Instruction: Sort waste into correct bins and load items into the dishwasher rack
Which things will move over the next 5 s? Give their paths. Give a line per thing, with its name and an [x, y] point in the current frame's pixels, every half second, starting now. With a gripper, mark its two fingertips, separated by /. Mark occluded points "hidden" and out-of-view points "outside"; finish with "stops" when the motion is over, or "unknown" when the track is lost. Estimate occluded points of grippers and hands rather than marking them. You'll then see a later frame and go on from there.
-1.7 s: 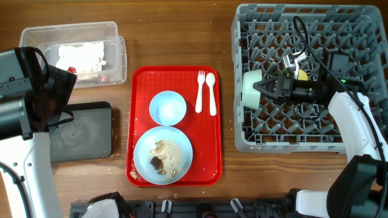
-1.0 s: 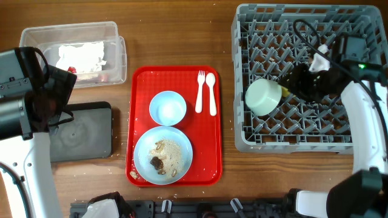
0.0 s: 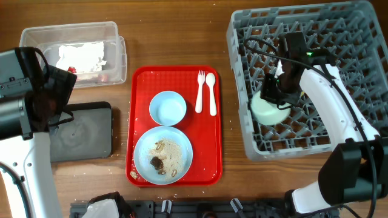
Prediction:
pale green bowl: [270, 108] [272, 110] [274, 112] [276, 114] [274, 111] [269, 107] [267, 106] stops
robot's right gripper: [270, 101]/[270, 101] [279, 102]/[282, 102] [242, 81]/[259, 79] [236, 86]/[246, 84] [238, 71]/[242, 71] [238, 62]/[241, 63] [235, 59]/[243, 62] [224, 47]/[239, 51] [161, 106]/[179, 100] [133, 112]/[154, 102] [145, 112]/[160, 107]

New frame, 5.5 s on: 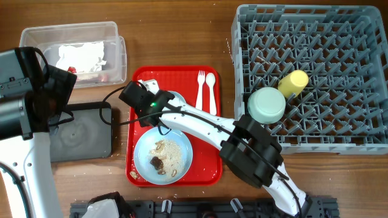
light blue bowl: [168, 108] [180, 97] [249, 87] [307, 86] [292, 97] [285, 104] [292, 105] [302, 108] [306, 110] [310, 112] [310, 111]
robot's right gripper: [151, 114]/[156, 113] [154, 109]/[154, 109] [236, 60]/[236, 60] [300, 72]/[300, 72] [291, 90]/[291, 90] [286, 93]/[286, 93] [298, 92]/[299, 96] [320, 81]/[330, 93] [309, 90]/[321, 99] [321, 110]/[321, 110] [314, 101]/[314, 101]

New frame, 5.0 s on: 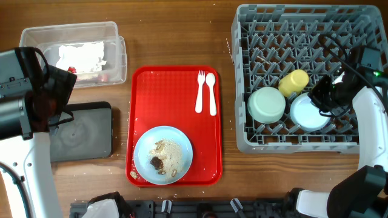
light blue bowl: [310, 111] [313, 108] [314, 107] [314, 107] [312, 108] [313, 107] [315, 107] [316, 106] [317, 106] [314, 106] [311, 107]
robot's right gripper: [314, 101]/[314, 101] [321, 88]/[322, 89] [319, 96]/[321, 98] [329, 87]/[331, 90] [318, 94]/[320, 96] [314, 99]/[316, 102] [321, 94]/[323, 96] [306, 89]/[310, 92] [250, 104]/[265, 106] [244, 111]/[256, 112] [233, 115]/[242, 115]

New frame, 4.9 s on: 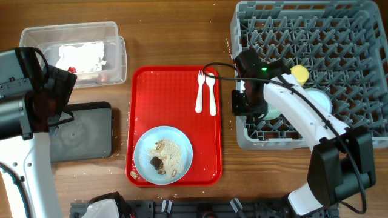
robot's right gripper: [236, 114]/[244, 114] [238, 123]/[245, 124] [304, 87]/[319, 97] [311, 102]/[314, 104] [316, 100]/[316, 100] [316, 106]/[317, 106] [321, 87]/[324, 89] [293, 74]/[304, 80] [223, 77]/[249, 78] [191, 88]/[205, 89] [194, 96]/[203, 97]

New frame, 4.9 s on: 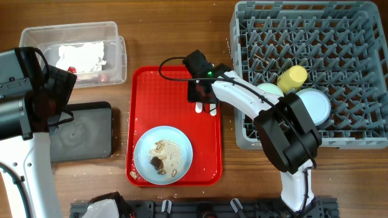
white plastic fork: [200, 91] [198, 91] [200, 93] [200, 93] [200, 93] [200, 94] [200, 94] [200, 94] [199, 93] [201, 90] [205, 76]
robot's right gripper: [193, 96]/[204, 97] [196, 95]/[199, 95] [198, 92]/[200, 92] [196, 87]/[208, 87] [198, 88]/[207, 87] [202, 86]/[203, 86] [211, 60]/[218, 61] [191, 77]/[199, 77] [195, 87]/[202, 86] [199, 87]/[201, 87] [213, 65]/[213, 65]

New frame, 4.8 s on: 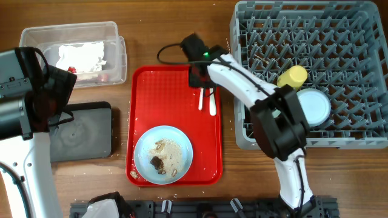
white plastic fork: [202, 88] [209, 58] [208, 55] stops
white plastic spoon: [212, 94] [211, 94] [211, 94] [211, 94] [210, 94] [209, 94] [214, 89] [259, 46] [270, 30] [255, 35] hidden
robot's right gripper: [203, 82]/[205, 82] [231, 41]/[231, 41] [229, 36]/[237, 37] [204, 86]/[213, 85] [207, 92]/[215, 92] [209, 92]/[210, 92] [214, 89]/[215, 89] [266, 25]/[267, 26] [270, 16]/[276, 16] [256, 23]/[268, 25] [194, 27]/[210, 29]

